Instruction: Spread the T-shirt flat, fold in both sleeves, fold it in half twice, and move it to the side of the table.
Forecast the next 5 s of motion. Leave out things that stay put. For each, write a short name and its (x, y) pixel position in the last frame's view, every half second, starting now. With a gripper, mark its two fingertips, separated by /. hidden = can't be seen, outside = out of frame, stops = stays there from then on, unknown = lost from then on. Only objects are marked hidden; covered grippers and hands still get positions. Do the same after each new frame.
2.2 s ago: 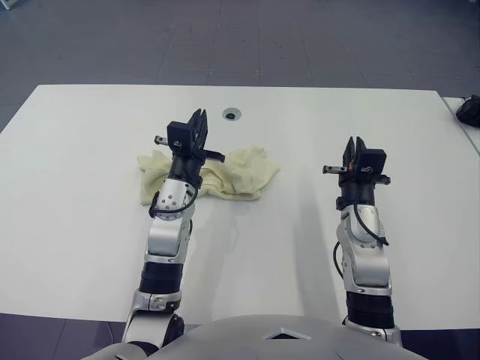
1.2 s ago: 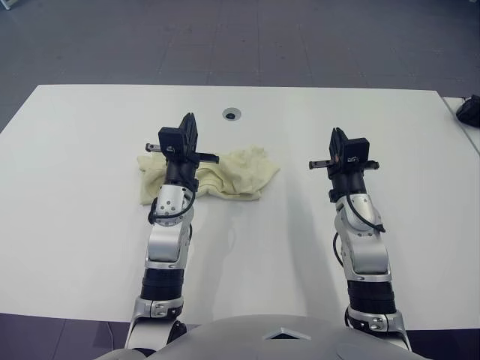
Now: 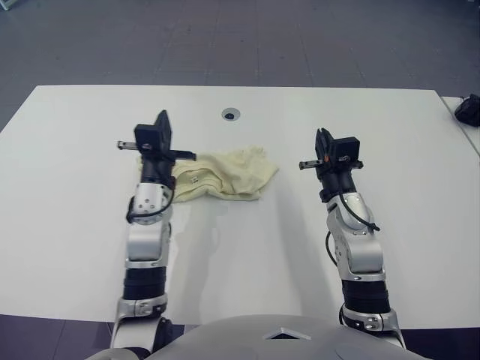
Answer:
pale yellow T-shirt: (208, 175) (242, 178) (272, 181) (283, 182) (283, 181) (282, 180) (281, 179) (281, 178) (278, 178) (277, 176) (280, 173)
left gripper: (163, 110)/(166, 110) (179, 136)/(192, 147) (191, 154)/(215, 174) (193, 145)/(226, 162) (195, 145)/(229, 162) (194, 148)/(227, 165) (194, 149)/(227, 166) (193, 149)/(227, 166) (216, 135)/(246, 169) (240, 141)/(262, 184) (257, 170)/(270, 209)
right gripper: (318, 128)/(323, 128) (314, 151)/(335, 140) (308, 176)/(342, 155) (299, 203)/(327, 173) (299, 199)/(327, 171) (295, 198)/(320, 169) (299, 193)/(313, 175) (298, 194)/(301, 188) (305, 168)/(309, 162) (306, 146)/(309, 142) (299, 134)/(303, 130)

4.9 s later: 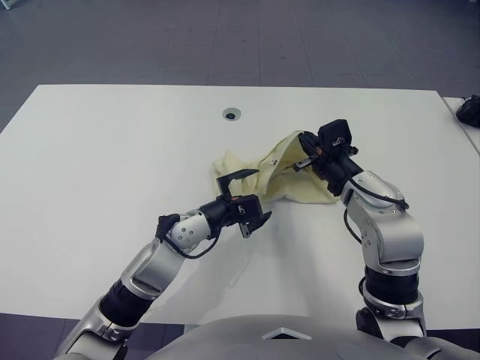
pale yellow T-shirt: (279, 173) (282, 169) (280, 171) (277, 175) (272, 149) (269, 91) (270, 92) (267, 167) (269, 214) (269, 222) (270, 229)
left gripper: (259, 170)/(271, 211) (249, 171)/(262, 200) (248, 166)/(254, 186) (247, 170)/(247, 178) (229, 94)/(229, 103) (228, 13)/(229, 19) (240, 24)/(239, 29) (222, 176)/(219, 180) (214, 277)/(211, 285) (210, 242)/(208, 263) (206, 208)/(204, 241)
right gripper: (299, 136)/(302, 132) (302, 125)/(307, 121) (304, 134)/(309, 129) (307, 146)/(312, 142) (324, 101)/(328, 95) (326, 21)/(330, 16) (335, 47)/(339, 40) (319, 194)/(325, 188) (322, 273)/(323, 266) (316, 223)/(328, 209) (310, 173)/(333, 152)

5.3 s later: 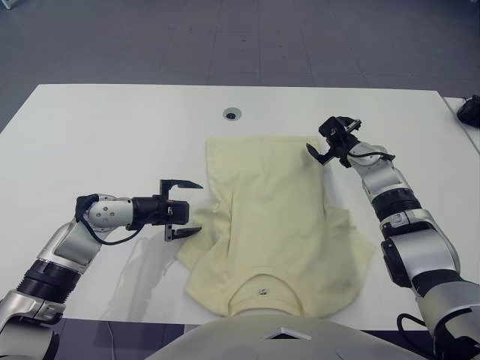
pale yellow T-shirt: (271, 233) (269, 223) (269, 217) (270, 217) (270, 214) (272, 202) stops
left gripper: (203, 187)/(202, 228) (194, 174)/(193, 213) (191, 164)/(191, 204) (202, 141)/(209, 182) (214, 116)/(227, 153) (212, 120)/(224, 153) (190, 96)/(207, 134) (159, 155)/(193, 180) (157, 195)/(187, 210) (166, 218)/(183, 225) (177, 226)/(183, 228)
right gripper: (306, 143)/(336, 118) (313, 137)/(343, 112) (327, 127)/(363, 103) (335, 155)/(373, 129) (337, 216)/(366, 184) (358, 216)/(389, 187) (349, 185)/(389, 160) (350, 207)/(391, 196) (355, 220)/(383, 217) (359, 221)/(372, 222) (360, 218)/(365, 217)

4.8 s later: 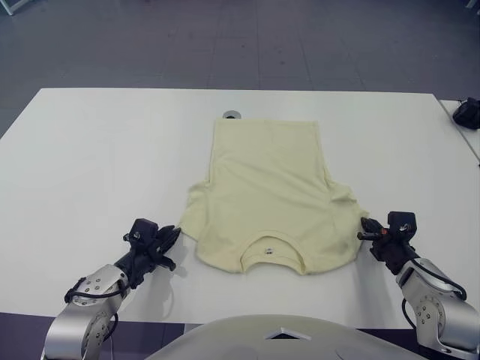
pale yellow T-shirt: (271, 200) (271, 200) (271, 200) (271, 198) (270, 197) (271, 196) (272, 196) (268, 193) stops
left gripper: (175, 226)/(181, 228) (180, 227)/(186, 229) (179, 223)/(182, 223) (195, 192)/(198, 194) (230, 202)/(233, 205) (246, 204)/(250, 212) (217, 176)/(229, 195) (213, 157)/(229, 184) (204, 174)/(216, 210) (192, 200)/(197, 244) (206, 210)/(206, 250)
right gripper: (361, 218)/(366, 218) (359, 217)/(363, 216) (358, 214)/(361, 214) (341, 196)/(347, 194) (313, 202)/(319, 200) (292, 214)/(299, 208) (314, 203)/(335, 191) (314, 236)/(340, 212) (323, 249)/(348, 217) (337, 253)/(359, 214) (316, 262)/(329, 223)

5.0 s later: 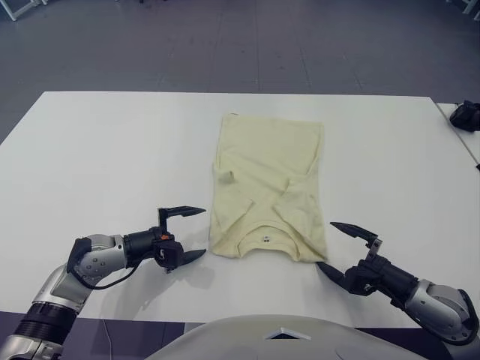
pale yellow T-shirt: (269, 189) (268, 190) (268, 190) (268, 190) (269, 193) (271, 201) (274, 208) (270, 221) (265, 236) stops
walking person in jeans: hidden hidden hidden hidden hidden hidden hidden hidden hidden (439, 55) (336, 39)
left gripper: (206, 210)/(206, 250) (211, 206)/(211, 245) (225, 217)/(219, 248) (226, 232)/(220, 245) (224, 234)/(221, 239) (223, 222)/(220, 228) (222, 209)/(219, 217) (215, 202)/(215, 209) (207, 197)/(210, 203) (218, 189)/(222, 194) (221, 188)/(223, 195)
right gripper: (316, 262)/(329, 223) (312, 257)/(328, 218) (311, 255)/(316, 232) (311, 254)/(311, 242) (318, 249)/(318, 241) (332, 237)/(333, 227) (345, 226)/(347, 213) (340, 219)/(344, 207) (330, 214)/(337, 201) (307, 197)/(313, 187) (303, 186)/(305, 180)

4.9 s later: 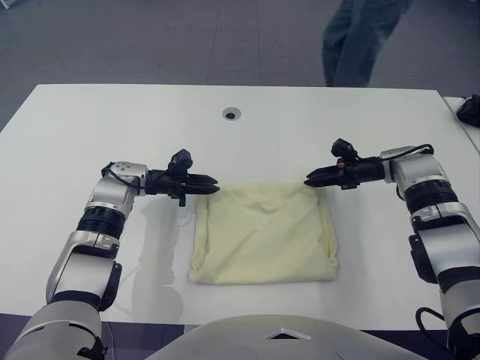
pale yellow T-shirt: (264, 235) (264, 235) (265, 233) (262, 226) (261, 220) (251, 207) (242, 193) (243, 193) (245, 194) stops
walking person in jeans: (359, 39) (245, 41) (166, 43) (94, 35) (39, 35) (17, 36) hidden hidden hidden hidden hidden
left gripper: (218, 182)/(220, 188) (233, 212)/(234, 223) (222, 250)/(222, 256) (215, 216)/(212, 242) (208, 189)/(201, 225) (209, 140)/(200, 174) (209, 132)/(202, 165) (193, 152)/(199, 189) (189, 182)/(194, 220) (200, 199)/(198, 232) (212, 202)/(206, 228)
right gripper: (304, 182)/(306, 176) (299, 201)/(300, 196) (300, 193)/(300, 191) (303, 183)/(304, 181) (307, 207)/(309, 204) (294, 218)/(297, 213) (278, 210)/(282, 194) (296, 243)/(301, 210) (294, 247)/(296, 205) (286, 238)/(283, 200) (285, 233)/(277, 204)

